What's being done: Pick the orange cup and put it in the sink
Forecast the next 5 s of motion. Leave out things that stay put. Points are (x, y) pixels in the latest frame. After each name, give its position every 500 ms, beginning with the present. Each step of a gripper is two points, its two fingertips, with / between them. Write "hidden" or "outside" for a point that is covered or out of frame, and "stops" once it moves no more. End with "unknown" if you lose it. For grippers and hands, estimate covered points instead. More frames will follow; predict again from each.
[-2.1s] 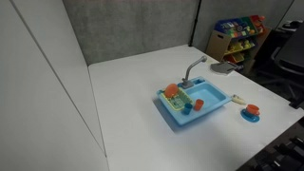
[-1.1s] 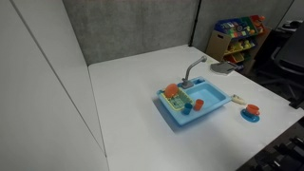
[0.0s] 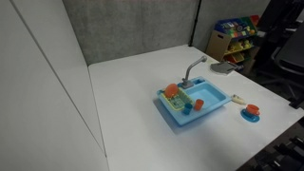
gripper: (274, 42)/(259, 46) (259, 47)/(243, 51) (247, 52)/(230, 55) (242, 60)/(225, 63) (240, 65)/(223, 69) (235, 69)/(220, 72) (226, 74)/(213, 78) (224, 79)/(212, 83) (225, 86)/(213, 90) (223, 90)/(211, 96) (219, 92)/(208, 98)

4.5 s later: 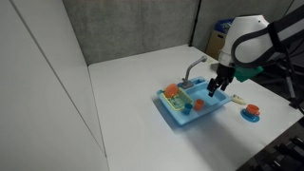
small orange cup: (199, 105) (199, 105) (199, 105) (199, 105) (199, 105) (198, 105) (198, 103) (199, 98) (200, 88) (204, 87) (208, 85)
gripper: (222, 91)/(211, 96) (219, 92)/(208, 98) (217, 93)/(205, 99) (214, 94)/(203, 100) (211, 95)/(200, 101) (209, 97)/(199, 102) (205, 100)/(202, 101) (202, 97)/(202, 97) (204, 85)/(204, 86) (211, 82)/(210, 82) (216, 81)/(215, 81)

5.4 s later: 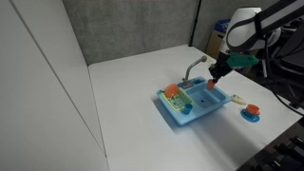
small orange cup: (210, 85) (209, 88) (207, 92) (205, 94) stops
gripper: (215, 82)/(215, 83) (212, 86)/(212, 86) (210, 90)/(210, 90) (209, 92)/(208, 92) (209, 94)/(207, 94) (212, 91)/(204, 92) (215, 86)/(203, 87) (218, 79)/(205, 81) (224, 76)/(210, 79) (236, 75)/(222, 78) (250, 68)/(234, 71)

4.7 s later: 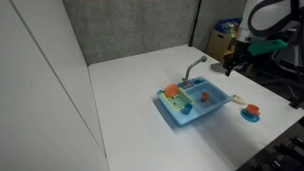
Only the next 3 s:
gripper: (243, 73)/(228, 76) (254, 63)/(238, 66) (256, 61)/(239, 64) (254, 62)/(238, 65) (265, 52)/(249, 56) (286, 45)/(270, 48) (302, 35)/(287, 39)

